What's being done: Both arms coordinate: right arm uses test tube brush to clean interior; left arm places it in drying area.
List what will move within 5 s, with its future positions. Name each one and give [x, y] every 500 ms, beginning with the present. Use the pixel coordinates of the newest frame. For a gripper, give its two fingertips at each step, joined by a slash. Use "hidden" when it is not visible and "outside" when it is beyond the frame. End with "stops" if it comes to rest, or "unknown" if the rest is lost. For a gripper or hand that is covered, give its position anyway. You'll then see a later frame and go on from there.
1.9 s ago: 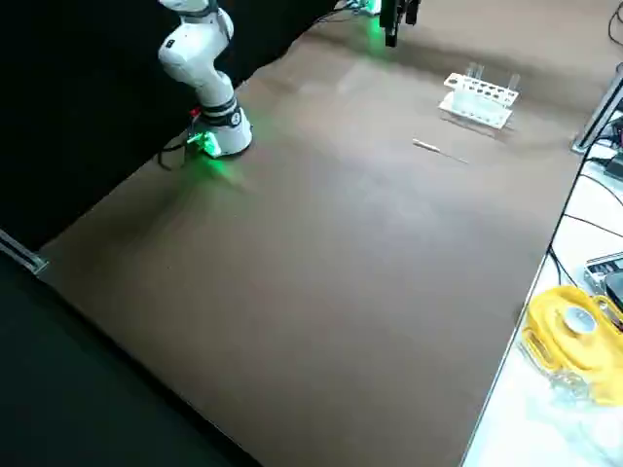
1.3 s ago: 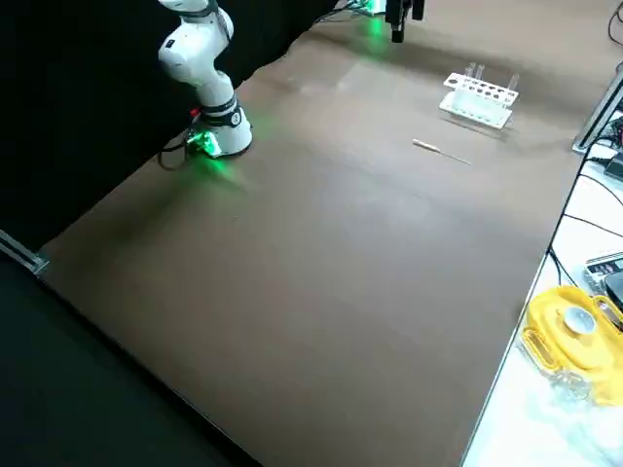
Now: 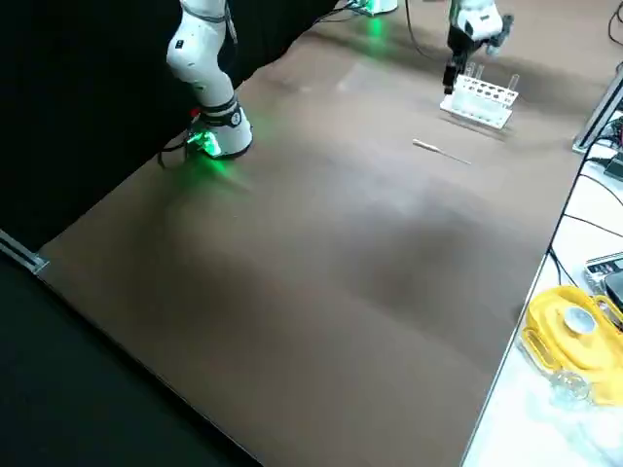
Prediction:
white test tube brush: [438, 151] [438, 151] [438, 151] [438, 151] [438, 151] [437, 147] [434, 140] [434, 132] [443, 120] [460, 103] [482, 81]
left gripper: [448, 93]/[458, 74] [449, 125]/[458, 108] [451, 154]/[458, 138] [452, 160]/[458, 145] [454, 161]/[458, 152] [453, 155]/[456, 149] [451, 145]/[454, 140] [450, 134]/[453, 130] [458, 117]/[460, 114] [472, 97]/[474, 93] [489, 74]/[491, 70]

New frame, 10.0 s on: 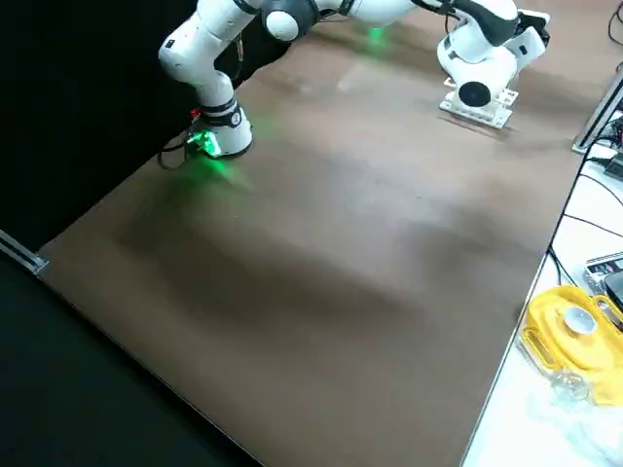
left gripper: [516, 51]/[518, 48] [514, 53]/[516, 50] [512, 55]/[514, 53] [509, 58]/[511, 56] [507, 64]/[509, 61] [504, 69]/[506, 66] [502, 73]/[504, 70] [501, 76]/[503, 73] [499, 79]/[501, 76] [502, 76]/[504, 73] [503, 74]/[505, 71]

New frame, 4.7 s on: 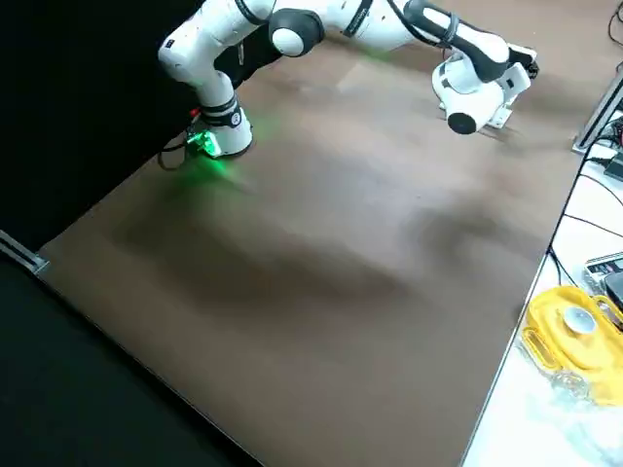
left gripper: [503, 75]/[505, 72] [504, 74]/[506, 71] [504, 72]/[506, 69] [505, 70]/[507, 68] [507, 68]/[509, 65] stops

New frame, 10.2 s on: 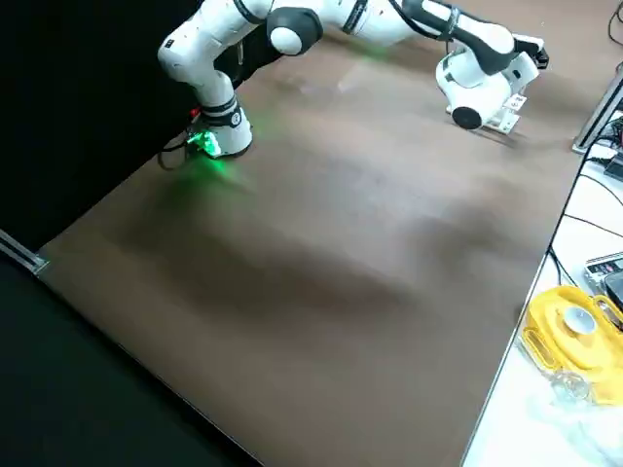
white test tube brush: hidden hidden hidden hidden hidden hidden hidden [460, 142] [454, 147] [448, 152] [445, 155]
left gripper: [513, 68]/[515, 65] [512, 67]/[514, 64] [508, 70]/[510, 67] [502, 74]/[505, 71] [496, 78]/[499, 75] [489, 100]/[492, 96] [481, 122]/[484, 118] [474, 143]/[477, 139] [467, 151]/[470, 147] [460, 160]/[463, 156] [456, 165]/[459, 161]
right gripper: outside outside outside outside outside outside outside [507, 69]/[539, 74] [505, 77]/[535, 82] [503, 85]/[530, 91] [502, 91]/[528, 95]

